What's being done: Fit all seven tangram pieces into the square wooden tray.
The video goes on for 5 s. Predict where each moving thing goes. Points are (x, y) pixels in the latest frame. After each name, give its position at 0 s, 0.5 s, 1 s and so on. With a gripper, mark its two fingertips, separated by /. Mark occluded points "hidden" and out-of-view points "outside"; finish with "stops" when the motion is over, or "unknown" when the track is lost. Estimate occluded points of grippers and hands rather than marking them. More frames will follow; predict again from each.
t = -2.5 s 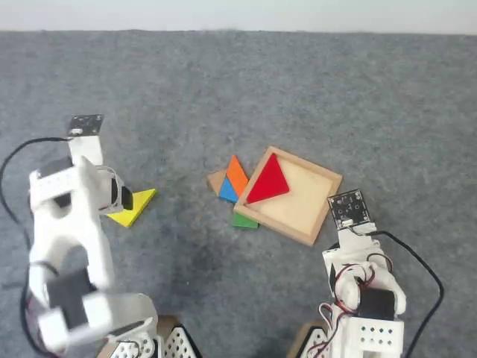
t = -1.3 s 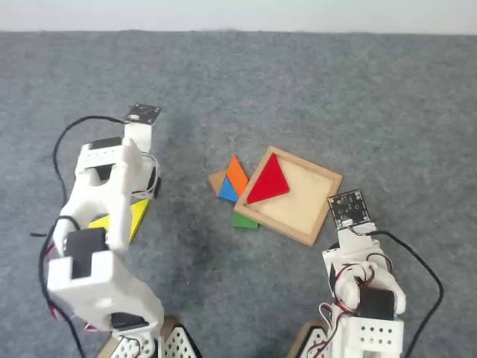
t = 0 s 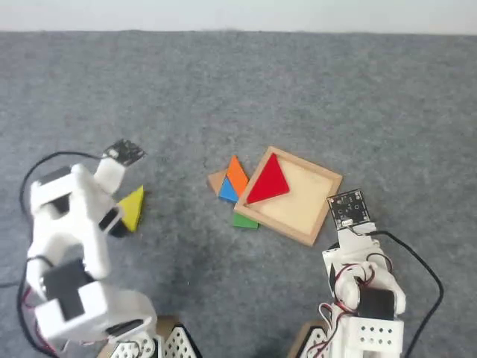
yellow triangle: (123, 213) (125, 208) (126, 207) (128, 209) (137, 214) (164, 198) (163, 180) (162, 177) (162, 177) (153, 177) (144, 175)
left gripper: (116, 229)/(125, 234) (139, 208)/(147, 212) (134, 200)/(141, 205) (127, 215)/(133, 221) (135, 227)/(142, 233) (164, 213)/(171, 219) (164, 187)/(173, 190) (160, 172)/(183, 176) (158, 167)/(189, 172) (143, 172)/(172, 175) (132, 173)/(161, 172)

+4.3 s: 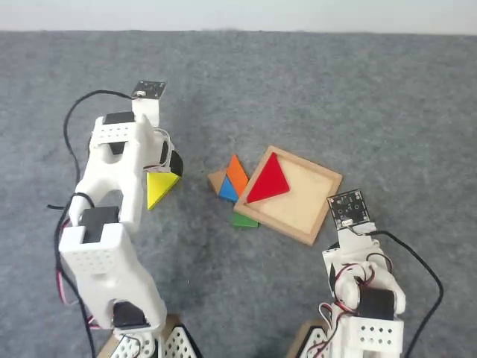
yellow triangle: (159, 177) (145, 175) (144, 175) (143, 175) (142, 175) (146, 175) (152, 175) stops
left gripper: (151, 171)/(181, 175) (133, 175)/(158, 176) (130, 172)/(166, 166) (127, 169)/(174, 156) (124, 166)/(183, 146) (129, 167)/(182, 154) (136, 169)/(186, 156) (139, 170)/(186, 161) (140, 170)/(181, 167) (142, 171)/(186, 174) (143, 171)/(186, 177)

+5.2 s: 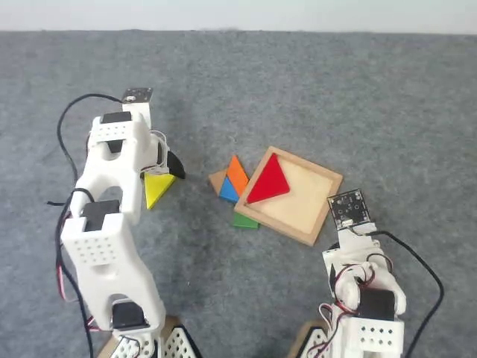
yellow triangle: (155, 176) (156, 176) (192, 180) (239, 181) (274, 186) (278, 186) (281, 181) (285, 175) (291, 174) (300, 178) (301, 177)
left gripper: (143, 172)/(185, 178) (145, 172)/(184, 179) (185, 174)/(223, 185) (237, 178)/(272, 194) (272, 184)/(305, 207) (275, 185)/(308, 210) (280, 178)/(306, 208) (286, 171)/(296, 207) (294, 167)/(295, 205) (302, 166)/(302, 202) (303, 165)/(303, 200)

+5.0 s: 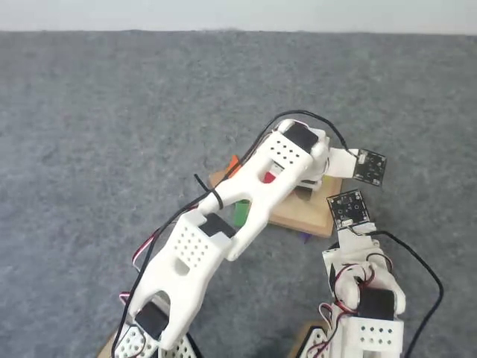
yellow triangle: (301, 177) (294, 168) (296, 166) (299, 163) (299, 163) (299, 163) (299, 163) (299, 163) (299, 165) (303, 169) (304, 173)
left gripper: (303, 165)/(303, 200) (296, 157)/(295, 194) (297, 153)/(301, 189) (294, 145)/(299, 178) (252, 109)/(287, 121) (252, 116)/(283, 122) (264, 136)/(281, 139) (268, 141)/(276, 143) (268, 148)/(276, 150) (274, 154)/(281, 158) (291, 155)/(298, 159)

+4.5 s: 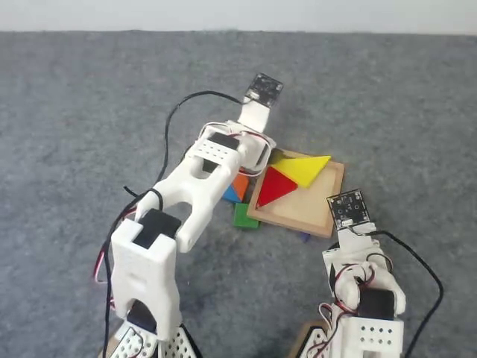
yellow triangle: (303, 169) (304, 173) (305, 177) (302, 182) (297, 188) (292, 196) (287, 204) stops
red triangle: (275, 183) (274, 185) (274, 186) (270, 186) (266, 185) (262, 186) (259, 187) stops
square wooden tray: (297, 192) (296, 194) (296, 196) (290, 199) (284, 202) (280, 205) (276, 207) stops
left gripper: (274, 154)/(281, 158) (291, 155)/(298, 159) (308, 156)/(315, 161) (309, 162)/(316, 167) (308, 169)/(314, 175) (307, 179)/(314, 184) (306, 188)/(313, 194) (291, 195)/(298, 200) (273, 201)/(279, 206) (254, 207)/(260, 212) (255, 199)/(261, 204)

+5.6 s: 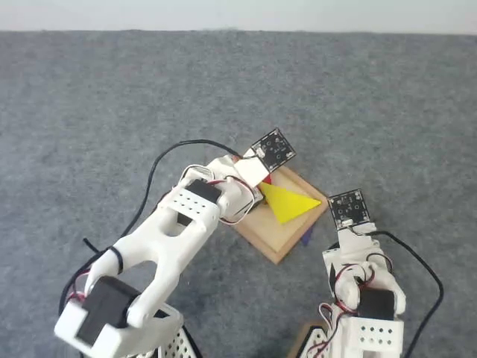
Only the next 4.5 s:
yellow triangle: (287, 202) (288, 192) (288, 190) (290, 189) (295, 187) (303, 189) stops
red triangle: (258, 188) (258, 189) (258, 189) (260, 187) (265, 185) (272, 193) stops
square wooden tray: (275, 209) (275, 209) (275, 208) (275, 206) (278, 203) (291, 208) stops
orange parallelogram: (237, 176) hidden hidden hidden (238, 177) hidden (238, 178) (236, 177) (199, 156) (197, 160)
small blue triangle: hidden hidden hidden hidden hidden hidden (230, 194) (227, 193) (212, 207) (212, 207)
left gripper: (256, 195)/(262, 201) (263, 190)/(269, 195) (254, 193)/(261, 199) (243, 196)/(250, 201) (234, 199)/(240, 203) (243, 209)/(250, 213) (234, 176)/(242, 179) (238, 176)/(247, 179) (195, 170)/(204, 173) (198, 157)/(207, 160)

